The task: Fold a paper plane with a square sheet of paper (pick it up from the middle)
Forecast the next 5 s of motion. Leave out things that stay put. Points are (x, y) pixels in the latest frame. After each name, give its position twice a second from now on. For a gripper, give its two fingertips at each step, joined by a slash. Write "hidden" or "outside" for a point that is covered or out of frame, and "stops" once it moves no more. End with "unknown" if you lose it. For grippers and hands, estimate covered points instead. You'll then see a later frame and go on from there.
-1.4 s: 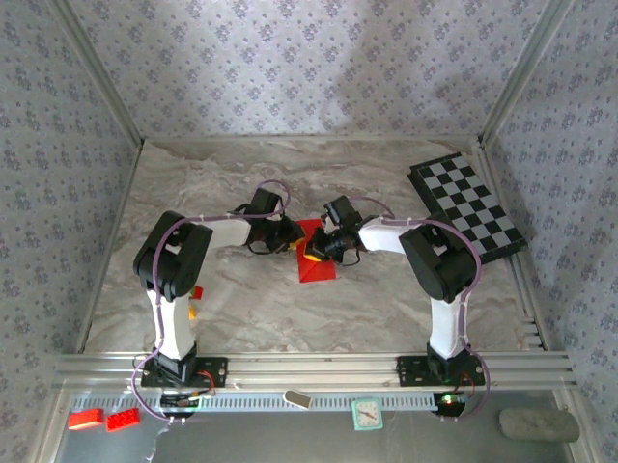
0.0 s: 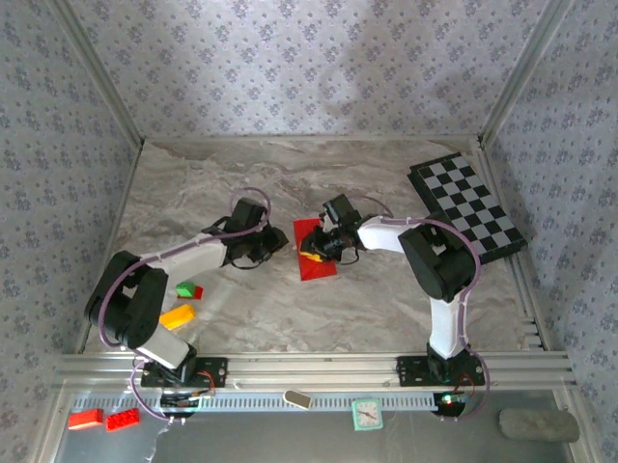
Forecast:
robot's left gripper: (280, 248)/(285, 243) (303, 267)/(305, 266) (309, 268)/(310, 267) (308, 272)/(309, 271) (305, 277)/(306, 276) stops
robot's right gripper: (302, 252)/(308, 255) (307, 255)/(308, 256) (308, 255)/(308, 255) (308, 255)/(308, 255) (308, 255)/(308, 256) (308, 255)/(308, 256) (308, 255)/(308, 256) (308, 255)/(308, 255) (313, 246)/(314, 246) (312, 261)/(313, 262) (315, 263)/(315, 263)

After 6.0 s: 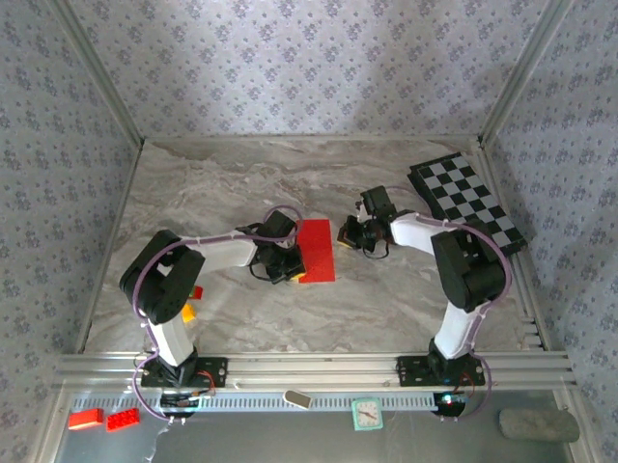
robot's left gripper: (301, 275)/(302, 275) (301, 275)/(301, 275) (308, 268)/(310, 266) (315, 264)/(316, 264) (315, 264)/(315, 264) (312, 268)/(312, 268) (304, 278)/(304, 278) (296, 281)/(296, 281) (305, 254)/(305, 254) stops
robot's right gripper: (339, 240)/(339, 240) (320, 256)/(320, 256) (321, 256)/(322, 256) (322, 255)/(322, 256) (322, 256)/(322, 256) (322, 256)/(322, 256) (322, 256)/(322, 256) (321, 254)/(321, 254) (321, 237)/(326, 240) (324, 244)/(331, 249) (320, 248)/(328, 253)

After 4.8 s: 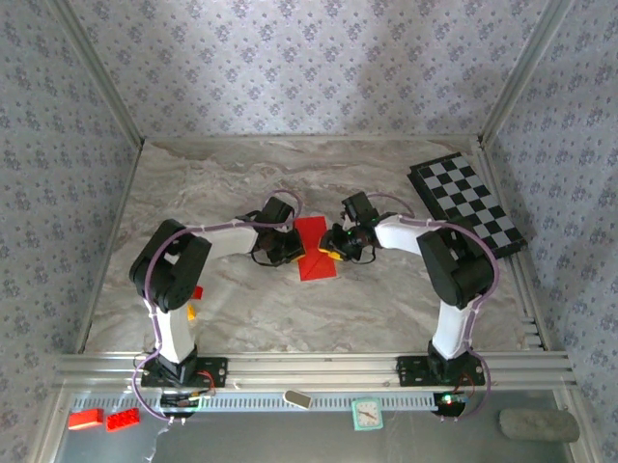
red folded paper: (314, 249) (313, 248) (315, 247) (315, 242) (312, 217) (309, 199) (308, 194) (304, 197) (282, 197) (270, 205) (272, 222)
robot's left gripper: (301, 256)/(302, 255) (301, 256)/(302, 255) (302, 255)/(303, 255) (295, 255)/(300, 251) (275, 237)/(293, 217) (297, 223)/(306, 206) (302, 213)/(305, 206) (303, 211)/(303, 211) (276, 215)/(277, 215) (260, 236)/(262, 236) (289, 248)/(307, 247)
robot's right gripper: (322, 249)/(330, 253) (319, 248)/(326, 253) (317, 246)/(321, 249) (318, 247)/(318, 247) (318, 214)/(318, 214) (311, 192)/(311, 192) (316, 192)/(316, 192) (323, 193)/(328, 201) (354, 199)/(369, 211) (373, 204)/(391, 218) (375, 208)/(392, 223)

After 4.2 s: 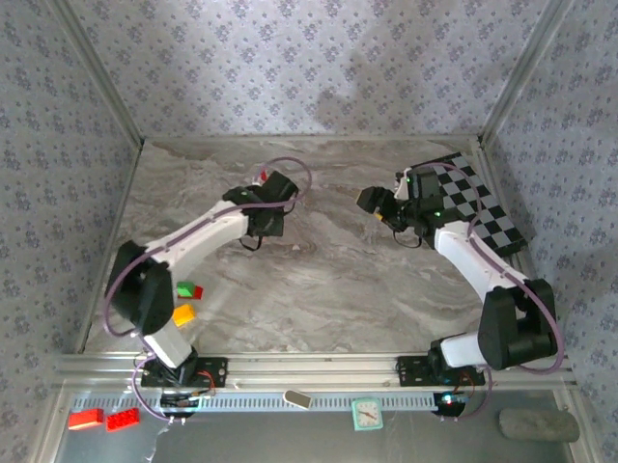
red folded paper: (268, 195) (270, 212) (272, 229) (273, 236) (274, 238) (295, 246) (310, 250) stops
robot's left gripper: (263, 225)/(264, 225) (271, 244)/(278, 245) (276, 241)/(299, 235) (225, 250)/(251, 230) (221, 251)/(247, 230) (235, 251)/(260, 231) (274, 262)/(296, 245) (286, 268)/(300, 258) (289, 273)/(301, 265) (293, 270)/(303, 263) (295, 260)/(302, 253)
robot's right gripper: (360, 201)/(377, 213) (378, 206)/(395, 221) (359, 219)/(376, 231) (289, 239)/(305, 243) (268, 241)/(282, 244) (295, 253)/(309, 255) (314, 246)/(328, 249) (313, 252)/(324, 255) stops

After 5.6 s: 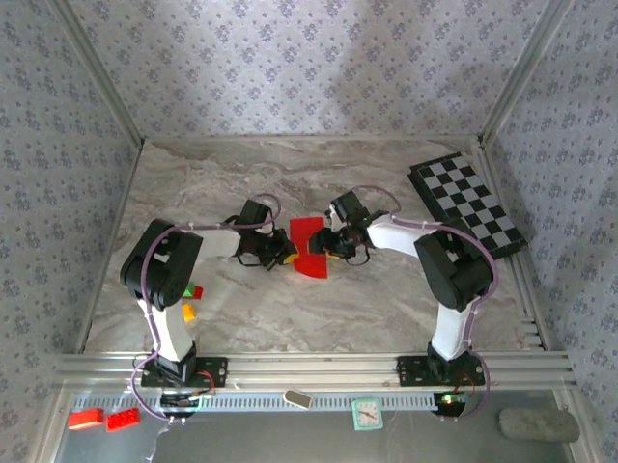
robot's left gripper: (297, 256)/(297, 256) (297, 254)/(297, 254) (300, 255)/(300, 255) (301, 255)/(301, 255) (297, 258)/(300, 255) (287, 236)/(294, 230) (296, 243)/(300, 240) (296, 247)/(298, 246) stops
robot's right gripper: (312, 250)/(327, 253) (311, 254)/(328, 244) (301, 281)/(312, 262) (304, 271)/(311, 259) (305, 268)/(307, 263) (302, 278)/(303, 275) (303, 276)/(305, 274) (307, 271)/(308, 270) (313, 267)/(314, 266) stops

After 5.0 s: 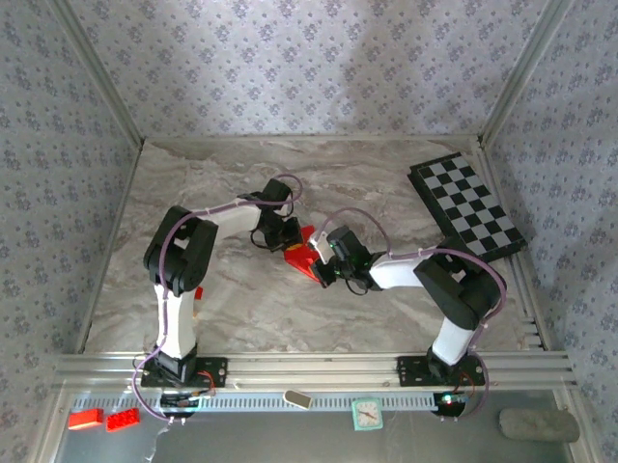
robot's left gripper: (298, 247)/(300, 246) (298, 246)/(300, 245) (286, 242)/(290, 238) (292, 250)/(295, 247) (301, 258)/(303, 256) (300, 262)/(302, 260) stops
robot's right gripper: (313, 266)/(313, 266) (313, 266)/(313, 266) (313, 265)/(313, 265) (312, 264)/(312, 264) (312, 264)/(313, 264) (312, 263)/(312, 263) (311, 263)/(313, 263) (312, 254)/(320, 252) (307, 271)/(310, 271) (309, 276)/(311, 275) (310, 277)/(312, 277)

